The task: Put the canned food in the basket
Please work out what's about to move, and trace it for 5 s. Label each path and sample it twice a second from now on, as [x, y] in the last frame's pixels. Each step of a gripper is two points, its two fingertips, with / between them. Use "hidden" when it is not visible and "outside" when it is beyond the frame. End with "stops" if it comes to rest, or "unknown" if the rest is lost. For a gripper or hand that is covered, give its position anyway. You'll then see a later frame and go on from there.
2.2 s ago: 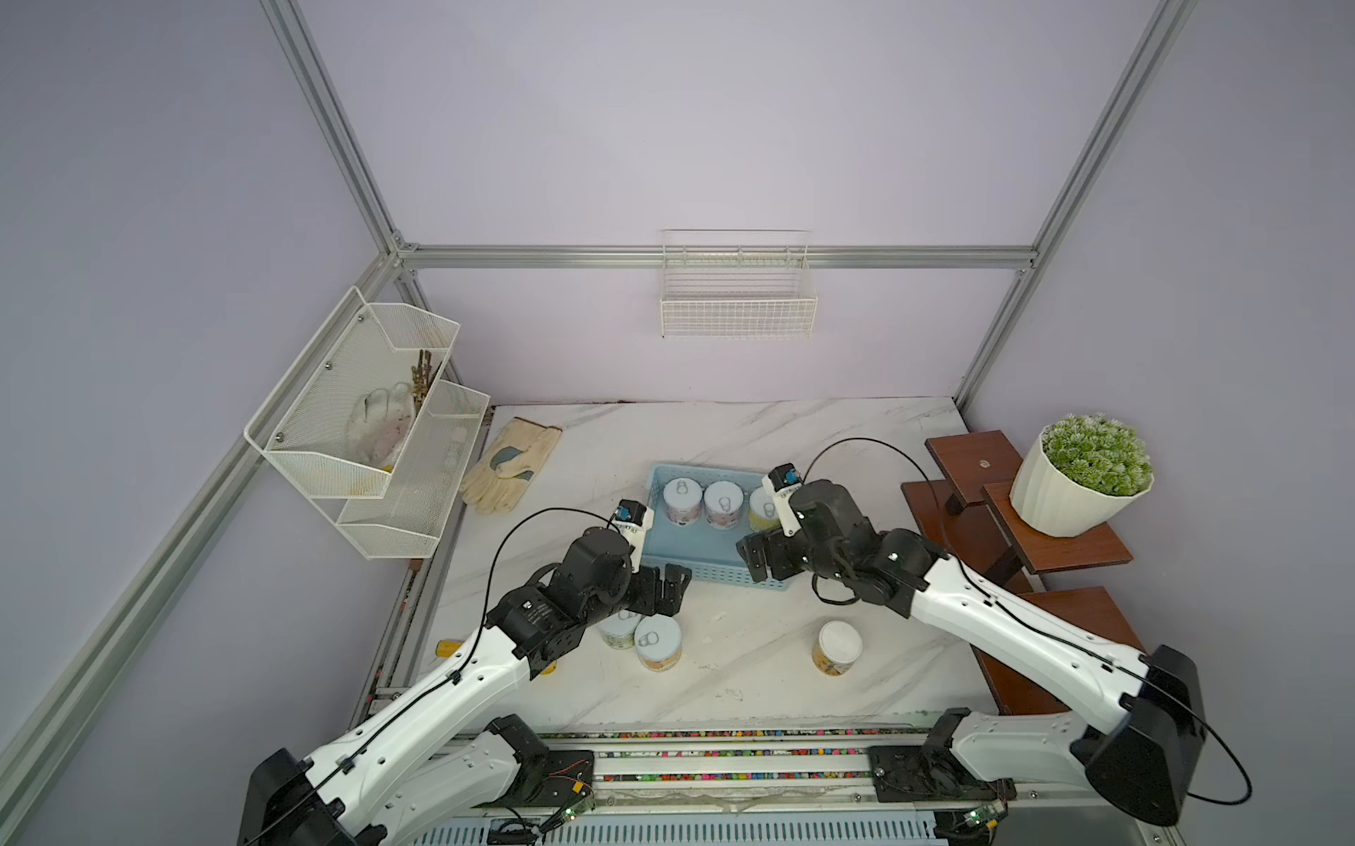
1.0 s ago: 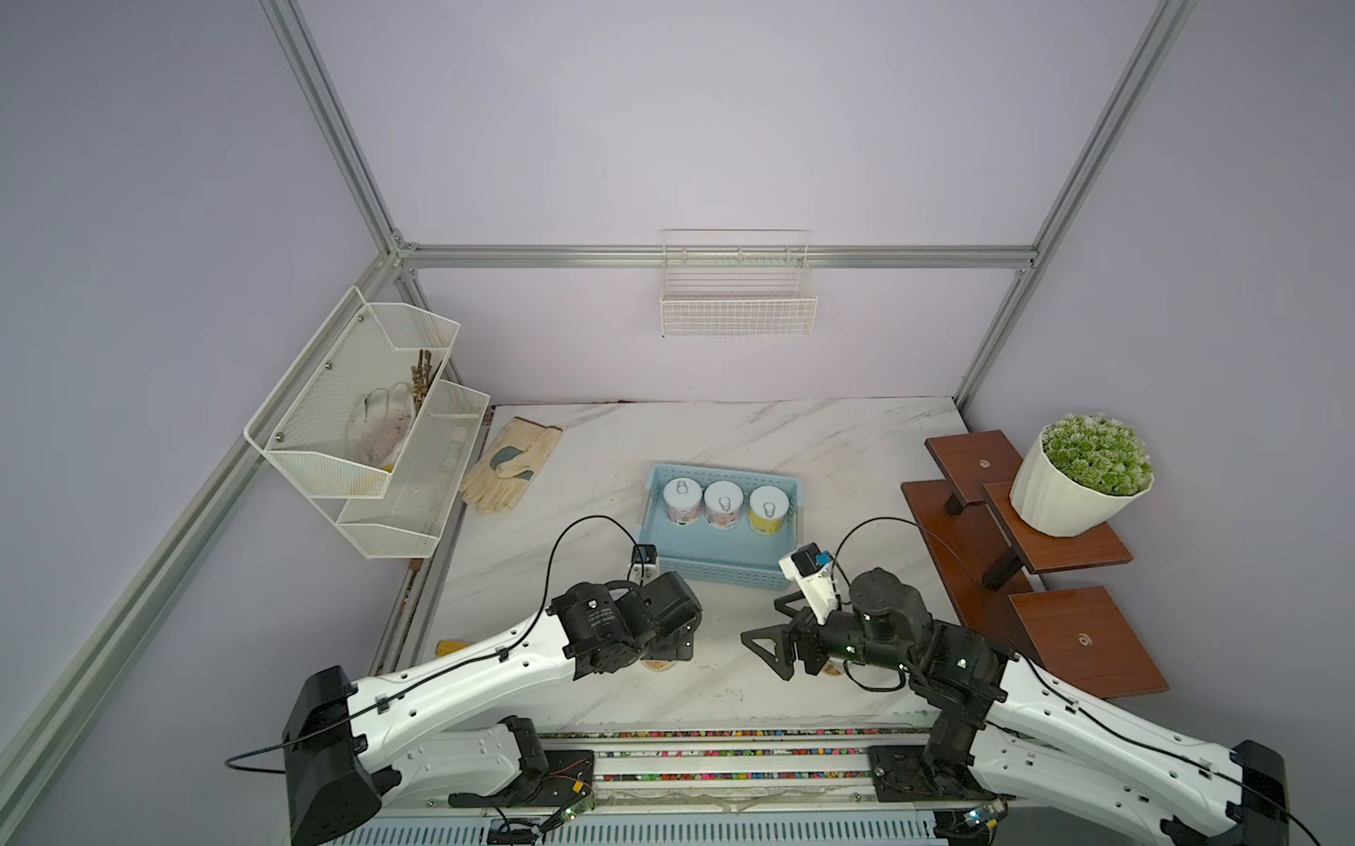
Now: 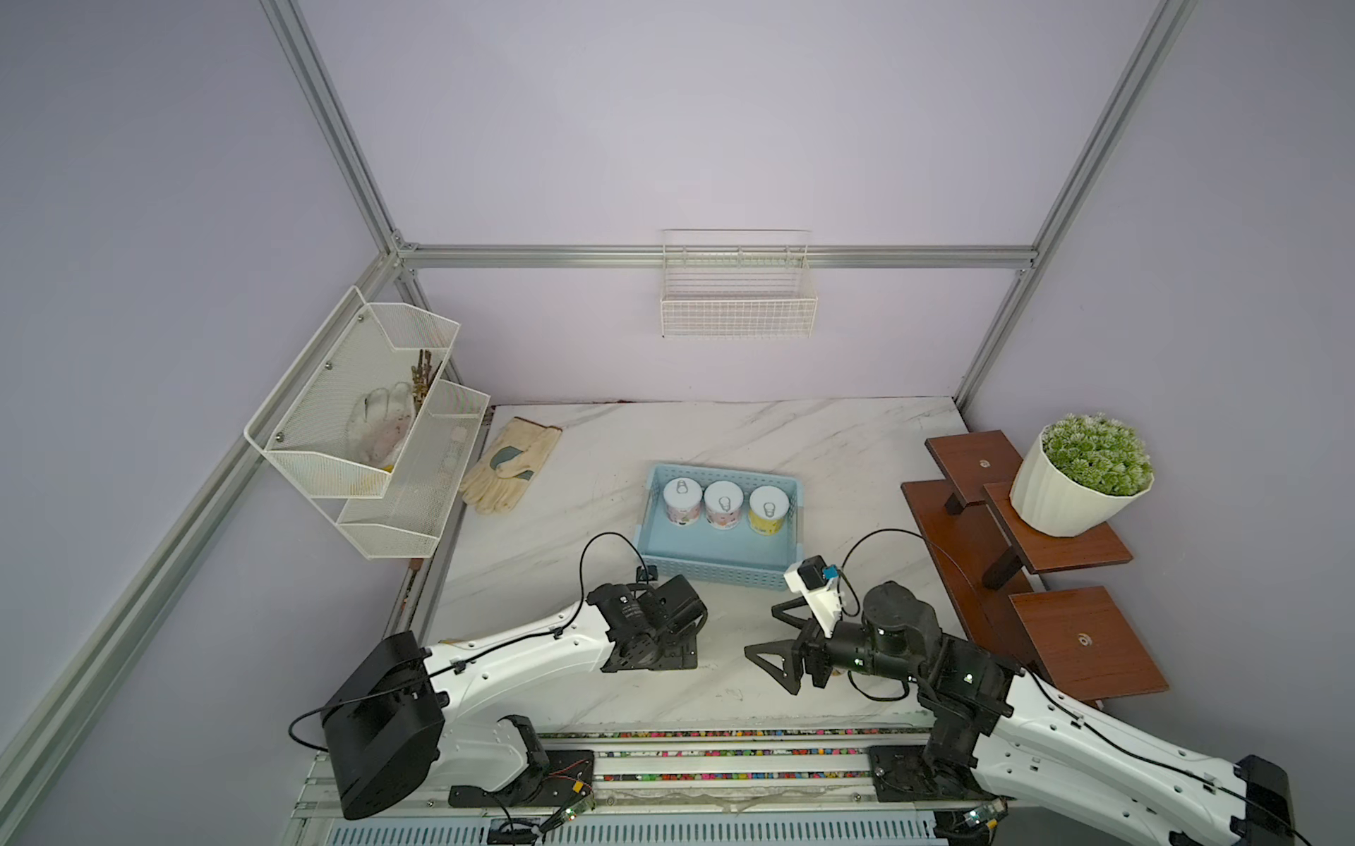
orange-label can with pull tab: hidden [658, 643] [658, 642] [659, 625] [665, 577] [669, 533] [674, 526] [675, 530] stops
robot's left gripper: [626, 653]/[685, 650] [630, 641]/[683, 640] [635, 642]/[681, 642] [638, 622]/[683, 623] [647, 569]/[692, 572] [653, 526]/[696, 531] [659, 518]/[699, 525] [659, 524]/[698, 531] stops
robot's right gripper: [746, 653]/[771, 613] [746, 657]/[771, 618] [746, 657]/[771, 620] [745, 655]/[771, 618] [743, 621]/[773, 583] [754, 578]/[791, 552] [760, 576]/[800, 553] stops

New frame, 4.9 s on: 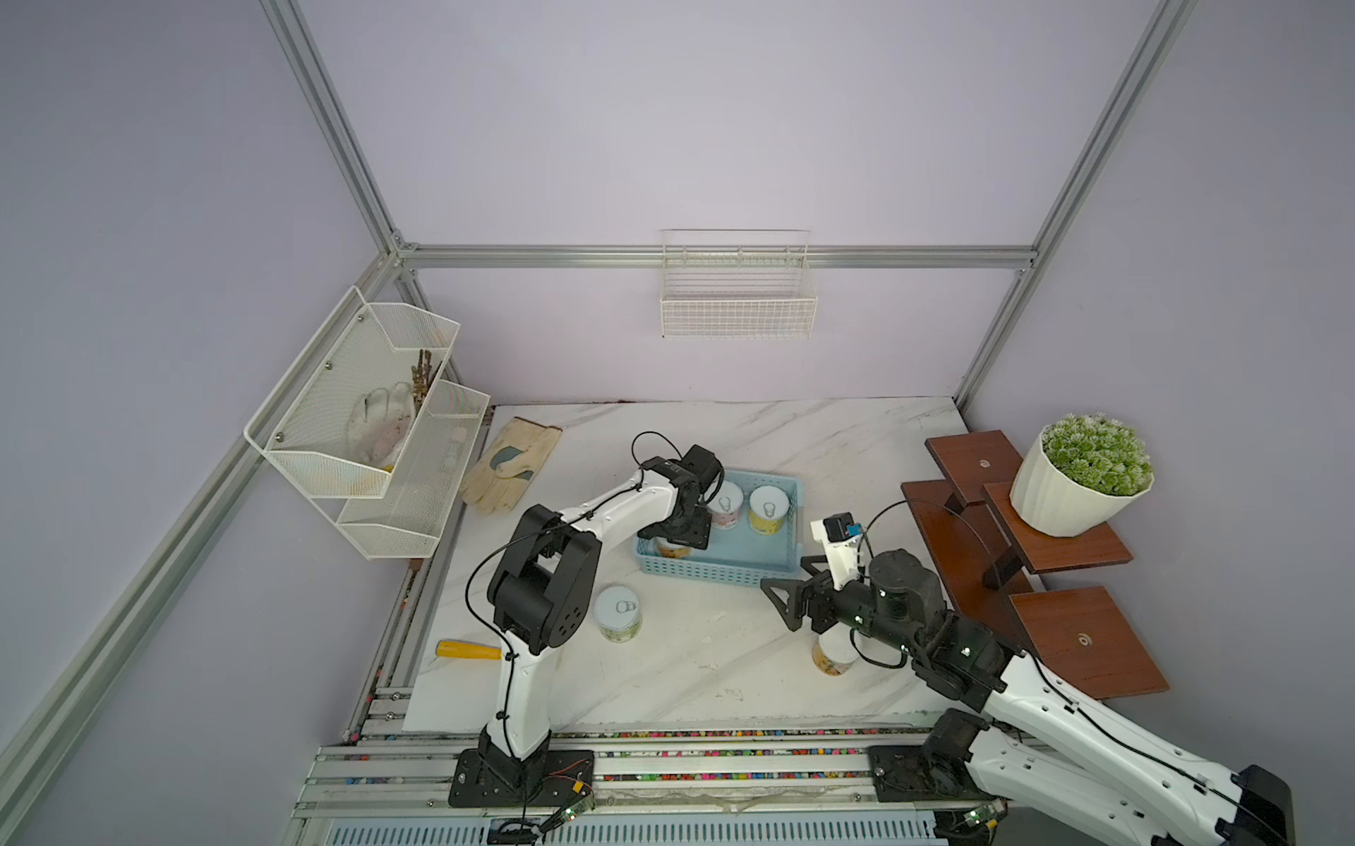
green-label can with pull tab: [618, 613] [618, 613] [618, 613] [618, 613] [618, 613] [618, 613] [618, 613] [617, 617] [629, 599] [675, 553] [706, 534]
robot's left gripper: [656, 532]/[696, 540] [656, 530]/[698, 537] [643, 517]/[690, 521] [596, 576]/[654, 575] [592, 606]/[649, 603] [591, 616]/[644, 612] [596, 615]/[641, 610] [595, 618]/[638, 613] [607, 596]/[650, 593] [652, 546]/[696, 550] [694, 518]/[735, 526]
robot's right gripper: [762, 583]/[801, 562] [762, 587]/[801, 566] [738, 619]/[771, 590] [691, 646]/[726, 603] [672, 654]/[712, 607] [672, 652]/[712, 608] [674, 654]/[714, 612] [681, 649]/[718, 610] [710, 615]/[744, 582] [751, 586]/[789, 562] [775, 570]/[819, 555]

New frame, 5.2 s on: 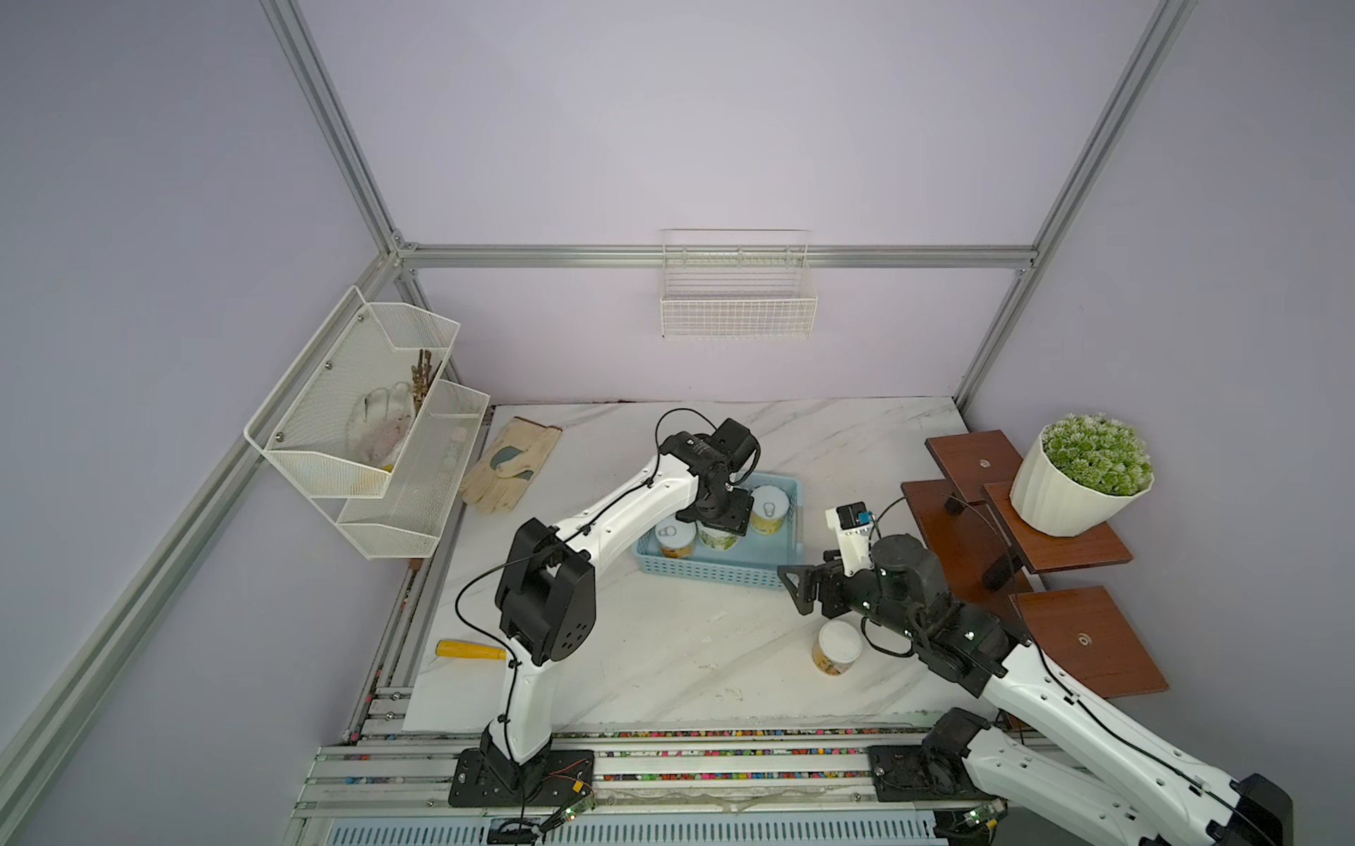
robot's left gripper: [703, 517]/[742, 526] [709, 518]/[747, 527] [712, 518]/[748, 533] [708, 521]/[742, 538] [706, 525]/[739, 542] [703, 523]/[743, 543] [704, 521]/[744, 541] [707, 491]/[756, 511] [698, 521]/[745, 542] [703, 559]/[740, 585] [708, 576]/[740, 605]
robot's right gripper: [779, 570]/[824, 556] [782, 571]/[827, 557] [783, 575]/[828, 561] [782, 575]/[828, 562] [782, 576]/[827, 563] [781, 579]/[826, 565] [783, 582]/[828, 569] [786, 590]/[834, 578] [776, 604]/[830, 591] [791, 609]/[851, 608] [810, 618]/[871, 622]

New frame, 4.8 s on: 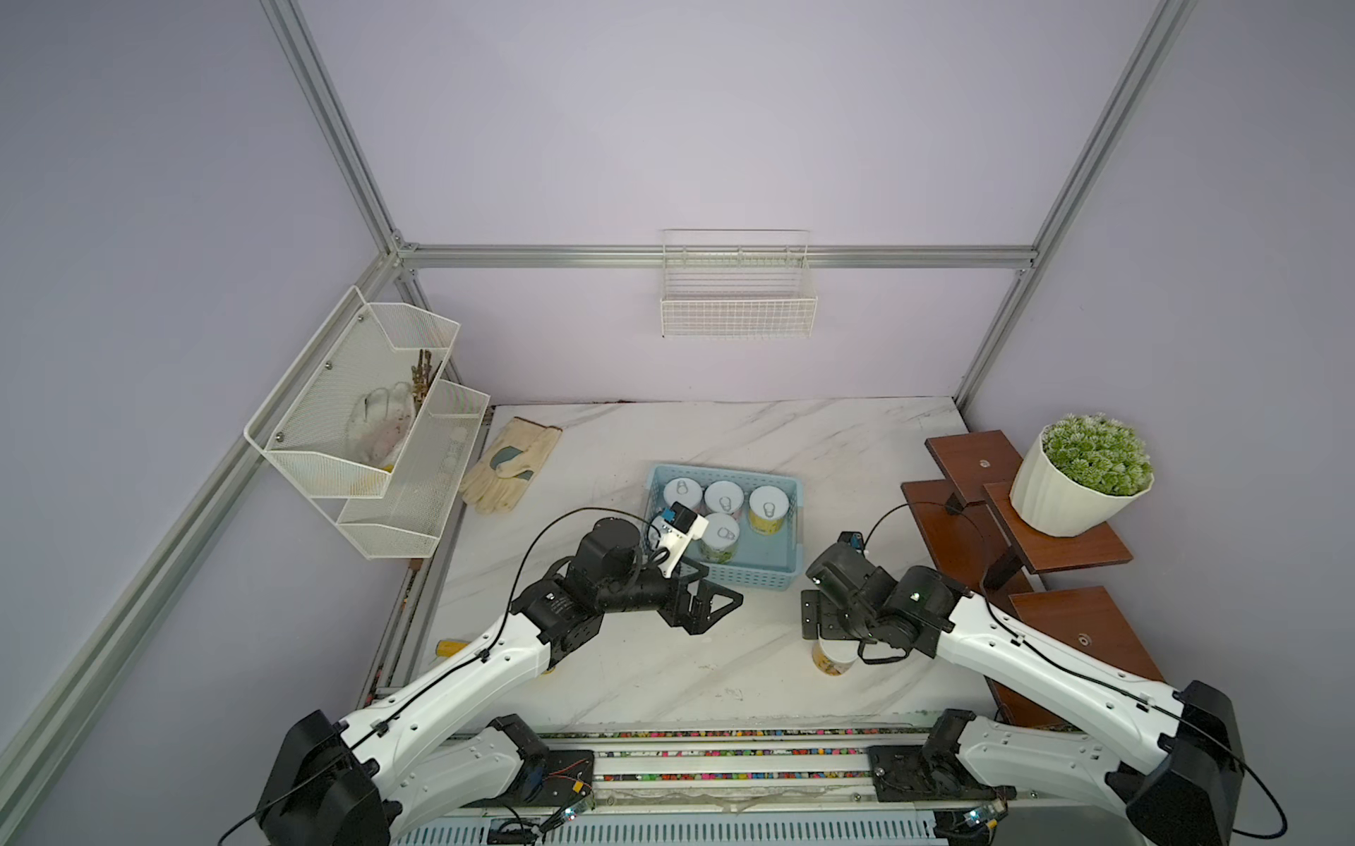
brown can with white lid: [836, 647] [836, 647] [836, 647] [836, 647] [836, 647] [836, 647] [834, 640] [822, 602] [791, 558] [771, 530] [767, 530]
robot's left gripper: [708, 572]/[741, 599] [711, 580]/[744, 611] [716, 586]/[748, 617] [719, 586]/[752, 617] [719, 587]/[752, 620] [719, 584]/[753, 617] [716, 581]/[751, 614] [698, 564]/[737, 594] [672, 562]/[712, 582] [647, 558]/[688, 571] [640, 555]/[681, 564]
robot's right gripper: [807, 613]/[867, 615] [813, 632]/[874, 634] [812, 644]/[867, 645] [813, 642]/[863, 644] [814, 645]/[862, 646] [815, 647]/[860, 648] [819, 648]/[862, 650] [807, 605]/[851, 605] [773, 551]/[816, 545] [752, 528]/[791, 518] [751, 532]/[788, 522]

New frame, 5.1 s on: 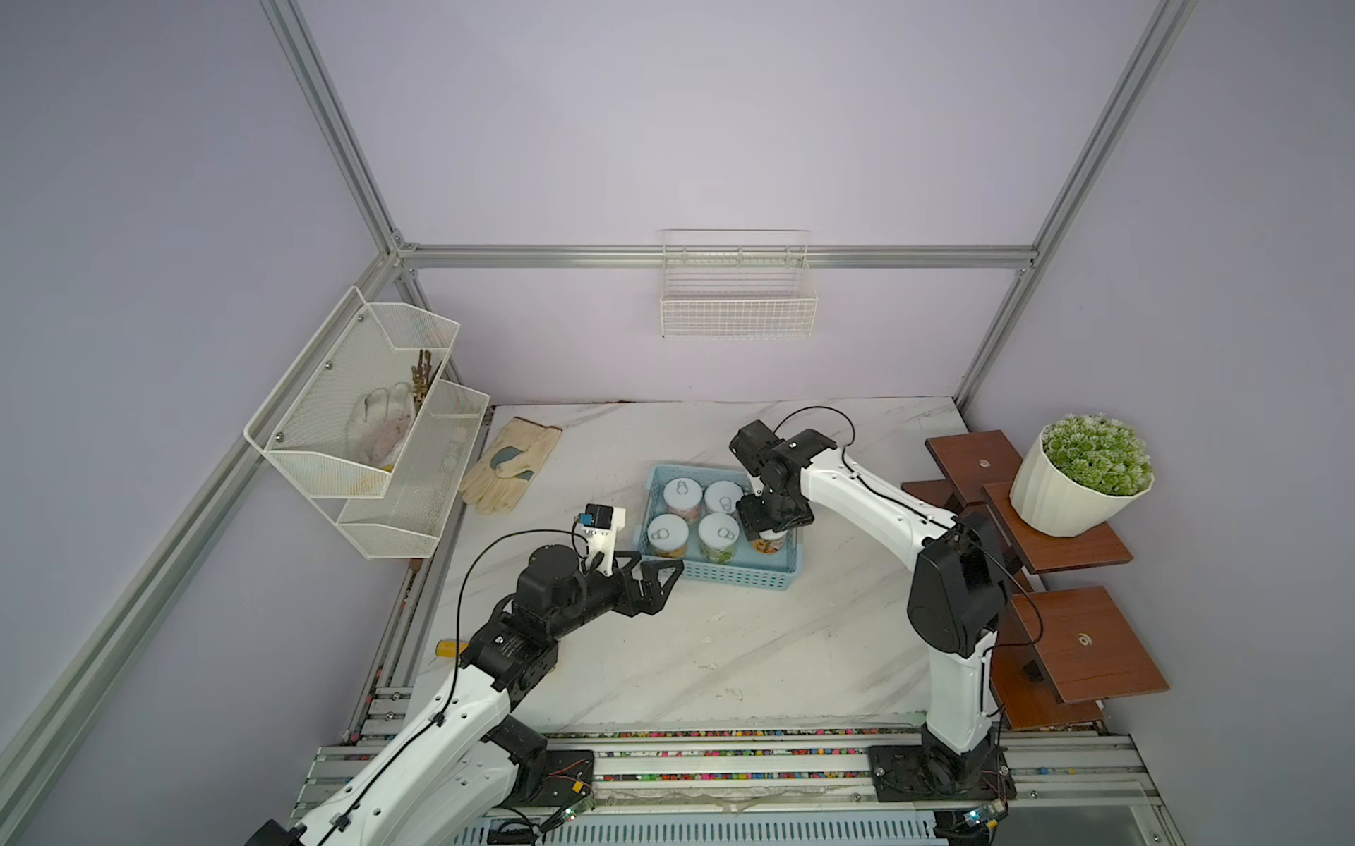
robot's left gripper: [641, 555]/[681, 565] [639, 558]/[680, 567] [639, 558]/[680, 567] [639, 558]/[680, 567] [639, 558]/[680, 567] [635, 547]/[680, 554] [622, 532]/[672, 537] [614, 521]/[666, 531] [588, 513]/[642, 522] [539, 513]/[596, 514] [517, 523]/[573, 522]
robot's right gripper: [750, 533]/[787, 522] [749, 536]/[784, 527] [748, 544]/[783, 534] [747, 544]/[783, 534] [744, 543]/[785, 533] [747, 525]/[792, 515] [773, 543]/[821, 533] [785, 547]/[833, 538] [807, 519]/[862, 513] [850, 519]/[907, 519] [860, 513]/[915, 514]

